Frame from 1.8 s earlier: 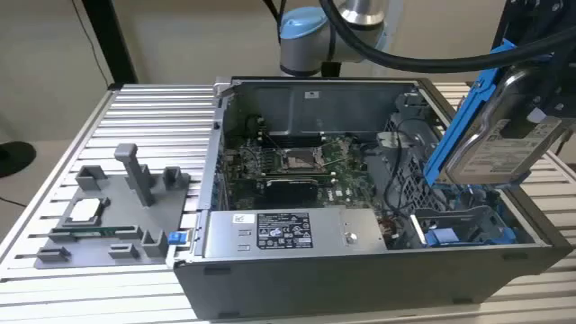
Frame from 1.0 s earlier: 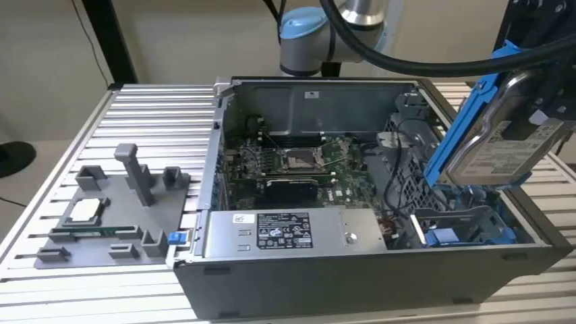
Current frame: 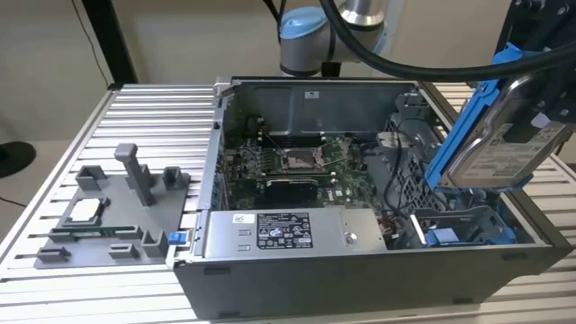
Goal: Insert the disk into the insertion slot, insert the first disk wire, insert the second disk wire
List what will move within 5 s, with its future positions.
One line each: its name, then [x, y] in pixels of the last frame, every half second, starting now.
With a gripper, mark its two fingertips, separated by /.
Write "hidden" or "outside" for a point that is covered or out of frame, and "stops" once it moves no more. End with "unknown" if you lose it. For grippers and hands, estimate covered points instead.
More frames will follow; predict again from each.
hard disk in blue caddy: [508, 128] [508, 129] [508, 131] [508, 133] [508, 134] [508, 136] [508, 138] [507, 140] stops
gripper: [503, 130]/[503, 130] [504, 131]/[504, 131] [504, 133]/[504, 133] [504, 135]/[504, 135] [503, 138]/[503, 138] [503, 140]/[503, 140] [503, 141]/[503, 141] stops

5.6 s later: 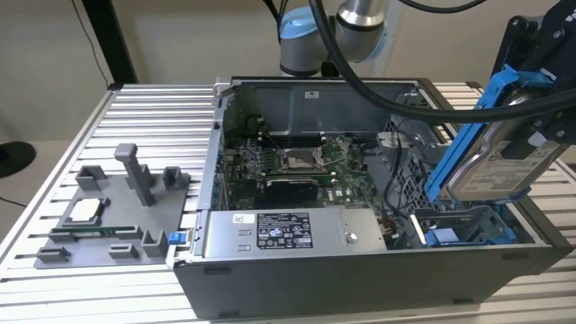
hard disk in blue caddy: [506, 144] [506, 148] [507, 151] [507, 155] [508, 158] [507, 160] [506, 162] [505, 164] [504, 165] stops
gripper: [501, 146]/[501, 146] [501, 146]/[501, 146] [500, 149]/[500, 149] [503, 152]/[503, 152] [505, 157]/[505, 157] [504, 161]/[504, 161] [503, 163]/[503, 163] stops

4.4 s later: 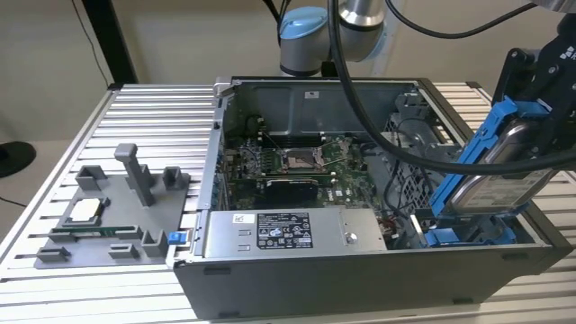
hard disk in blue caddy: [503, 167] [503, 168] [501, 169] [497, 173] [492, 178] [487, 183] [481, 188] [476, 194] [469, 204] [462, 215] [455, 225]
gripper: [501, 165]/[501, 165] [501, 166]/[501, 166] [500, 167]/[500, 167] [495, 173]/[495, 173] [491, 179]/[491, 179] [484, 182]/[484, 182] [480, 186]/[480, 186] [476, 191]/[476, 191] [462, 161]/[502, 218] [467, 151]/[510, 209] [472, 142]/[517, 200]

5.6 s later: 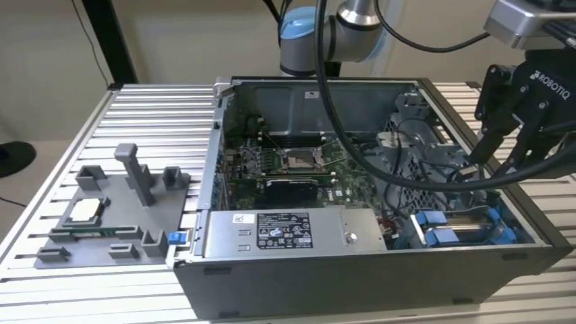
gripper: [470, 140]/[515, 195] [467, 142]/[513, 196] [462, 143]/[507, 197] [456, 143]/[500, 194] [454, 141]/[498, 190] [451, 141]/[495, 190] [466, 171]/[466, 171] [466, 172]/[466, 172] [465, 173]/[465, 173] [466, 173]/[466, 173] [480, 174]/[480, 174]

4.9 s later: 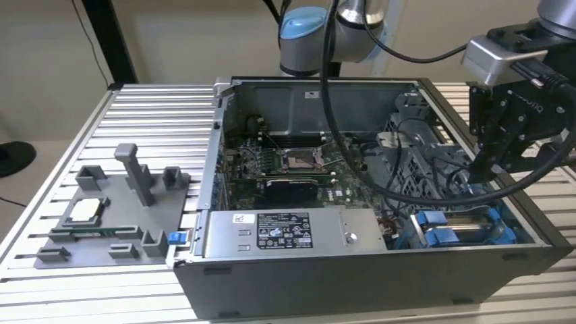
gripper: [477, 174]/[477, 174] [490, 178]/[490, 178] [495, 188]/[495, 188] [493, 195]/[493, 195] [492, 198]/[492, 198] [489, 198]/[489, 198] [486, 201]/[486, 201] [483, 202]/[483, 202] [481, 203]/[481, 203] stops

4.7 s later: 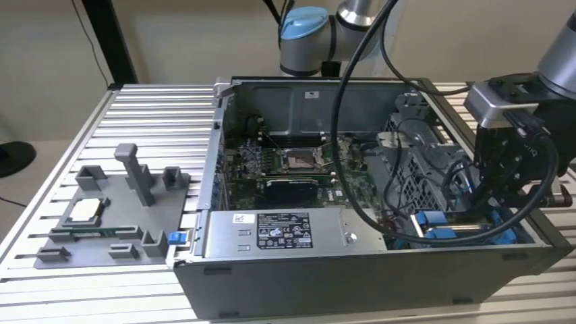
gripper: [479, 204]/[479, 204] [478, 205]/[478, 205] [477, 206]/[477, 206] [477, 206]/[477, 206] [476, 207]/[476, 207] [474, 209]/[474, 209] [473, 210]/[473, 210] [478, 204]/[478, 204] [487, 194]/[487, 194] [494, 191]/[494, 191] [502, 190]/[502, 190]

